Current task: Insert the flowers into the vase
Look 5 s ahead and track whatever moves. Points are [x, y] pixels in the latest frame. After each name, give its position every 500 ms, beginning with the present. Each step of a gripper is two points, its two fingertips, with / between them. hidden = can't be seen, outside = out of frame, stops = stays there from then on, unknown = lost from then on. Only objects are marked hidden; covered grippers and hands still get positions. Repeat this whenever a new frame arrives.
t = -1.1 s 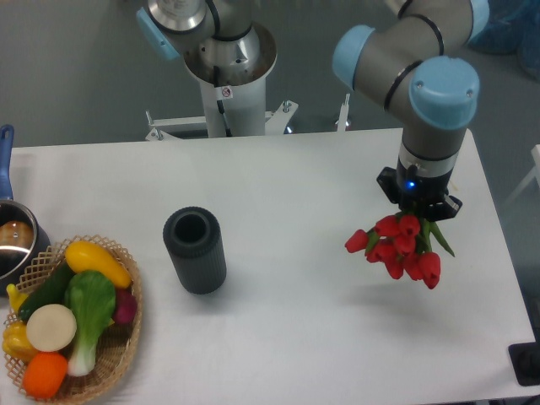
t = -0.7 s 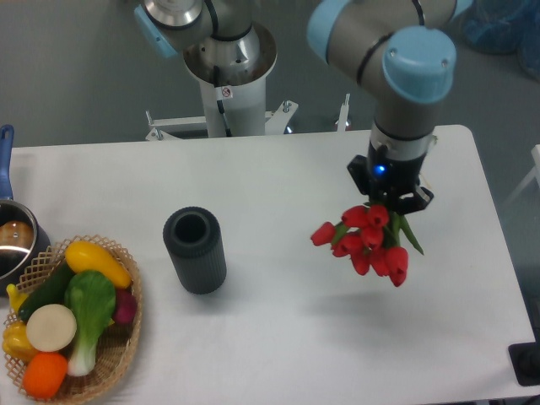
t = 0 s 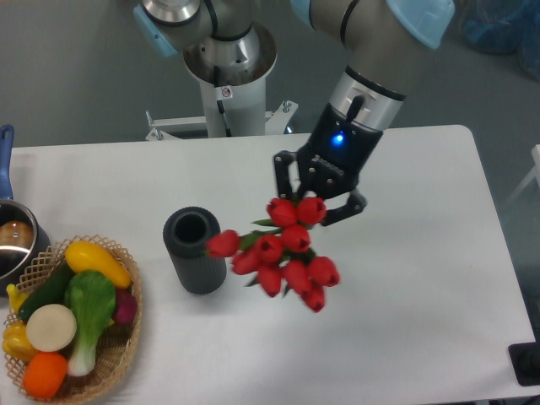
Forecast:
bouquet of red tulips: [280, 251] [218, 249] [196, 225] [211, 209] [235, 206] [236, 205] [230, 219] [225, 233] [220, 245] [215, 245] [230, 222]
dark gray ribbed vase: [195, 251] [195, 251] [195, 251] [195, 251] [195, 251] [195, 251] [195, 251] [196, 251] [202, 250] [213, 244] [224, 243]
gripper: [291, 234]/[291, 234] [211, 258]/[210, 258] [189, 217]/[189, 216] [214, 217]/[214, 217] [236, 210]/[233, 208] [227, 207]/[224, 204] [226, 224]/[222, 219] [221, 233]/[215, 227] [221, 245]/[214, 238] [219, 250]/[203, 234] [233, 254]/[194, 213]

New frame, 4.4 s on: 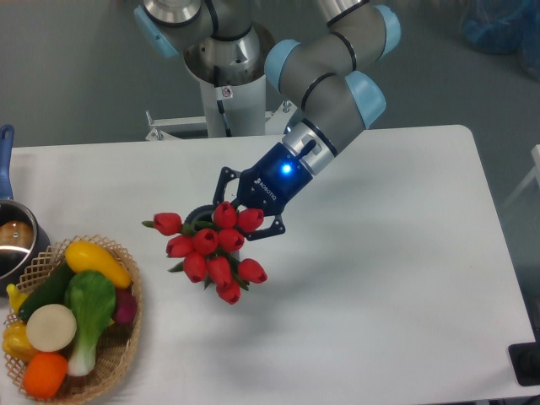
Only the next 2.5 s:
bouquet of red tulips: [212, 250] [227, 227] [242, 204] [264, 197] [230, 210] [221, 216]
dark gray ribbed vase: [210, 245] [221, 243] [232, 242] [238, 239] [228, 245] [228, 249]
gripper: [216, 248]/[205, 237] [232, 255]/[195, 216] [249, 227]/[208, 194] [273, 210]/[230, 182] [260, 204]/[216, 174] [256, 203]/[208, 172]

